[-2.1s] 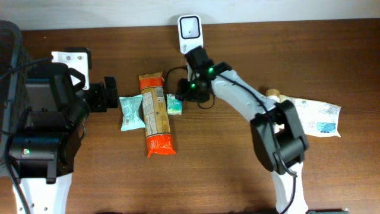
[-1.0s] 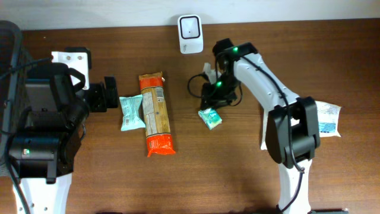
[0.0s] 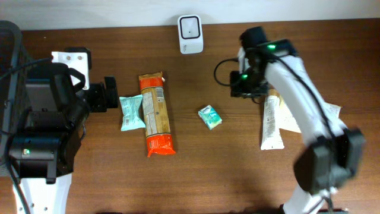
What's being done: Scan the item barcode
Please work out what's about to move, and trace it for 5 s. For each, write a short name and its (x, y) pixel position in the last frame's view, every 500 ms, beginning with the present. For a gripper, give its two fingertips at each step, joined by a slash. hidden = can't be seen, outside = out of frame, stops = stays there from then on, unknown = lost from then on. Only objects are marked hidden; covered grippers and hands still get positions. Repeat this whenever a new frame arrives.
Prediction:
small teal tissue pack: (210, 117) (209, 116) (208, 115) (206, 114) (213, 81) (197, 89) (190, 15) hidden hidden (245, 136) (246, 136)
robot's right gripper: (232, 94)/(240, 95) (214, 103)/(231, 112) (211, 118)/(221, 122) (215, 119)/(215, 119) (220, 89)/(220, 90) (207, 93)/(207, 93) (196, 22)/(196, 22) (201, 23)/(201, 23) (206, 35)/(206, 35) (259, 97)/(268, 97) (225, 137)/(225, 137)

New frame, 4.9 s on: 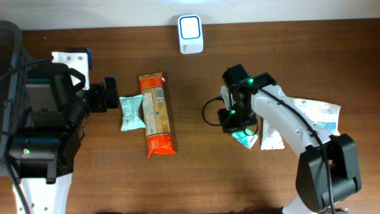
small teal tissue pack: (245, 136) (253, 134) (268, 127) (268, 127) hidden hidden (268, 127) hidden (268, 127) stops
orange spaghetti packet: (156, 114) (156, 114) (156, 114) (154, 115) (188, 112) (212, 114) (202, 121) (189, 116) (190, 114) (192, 114) (202, 88)
white tube with gold cap: (272, 120) (272, 120) (281, 120) stops
flat white bag with blue label: (309, 116) (309, 116) (318, 111) stops
robot's right gripper: (226, 132)/(227, 132) (244, 140)/(244, 140) (222, 111)/(235, 111) (160, 116)/(173, 115) (173, 122)/(174, 122) (203, 128)/(208, 123) (198, 144)/(212, 131) (190, 131)/(191, 131) (196, 132)/(204, 130) (190, 123)/(200, 122) (193, 110)/(194, 110)

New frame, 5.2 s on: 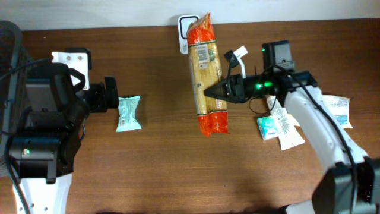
orange spaghetti packet: (208, 75) (212, 59) (216, 44) (214, 28) (194, 33) (199, 56) (300, 102) (300, 112) stops
robot's right gripper: (206, 92)/(207, 92) (222, 63)/(224, 62) (223, 44)/(224, 43) (224, 29)/(225, 28) (205, 36)/(205, 36) (211, 69)/(212, 68) (305, 111)/(306, 111) (269, 63)/(287, 63) (151, 78)/(164, 76) (131, 110)/(143, 106) (129, 120)/(136, 117)

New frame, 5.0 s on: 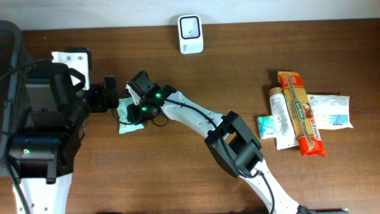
mint green wipes pouch: (129, 115) (186, 104) (199, 111) (200, 113) (201, 113) (199, 114) (195, 117) (203, 91) (211, 69) (212, 61) hidden
robot's right gripper: (129, 120)/(136, 117) (188, 108)/(189, 107) (202, 103)/(202, 103) (197, 110)/(206, 106) (215, 122)/(216, 121) (193, 121)/(194, 121) (205, 109)/(215, 108) (208, 99)/(208, 99) (223, 65)/(223, 65) (225, 54)/(225, 54) (229, 50)/(230, 50)

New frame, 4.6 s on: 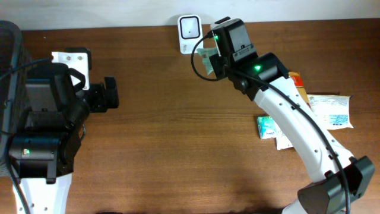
mint green wipes pouch: (213, 59) hidden hidden (196, 17) (224, 41) (283, 96) (331, 141) stops
robot's right gripper: (225, 52)/(226, 52) (230, 46)/(230, 46) (210, 5)/(210, 5) (195, 15)/(195, 15) (213, 8)/(213, 8) (333, 105)/(333, 105) (298, 80)/(327, 94) (286, 98)/(321, 102) (272, 118)/(305, 114) (271, 128)/(301, 128) (271, 128)/(302, 128)

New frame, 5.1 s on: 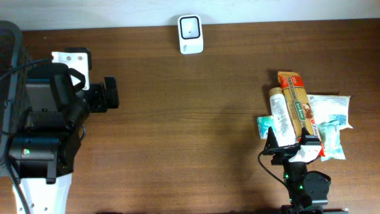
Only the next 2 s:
robot's left gripper: (70, 78)/(111, 77) (87, 104)/(124, 107) (100, 132)/(132, 139) stops

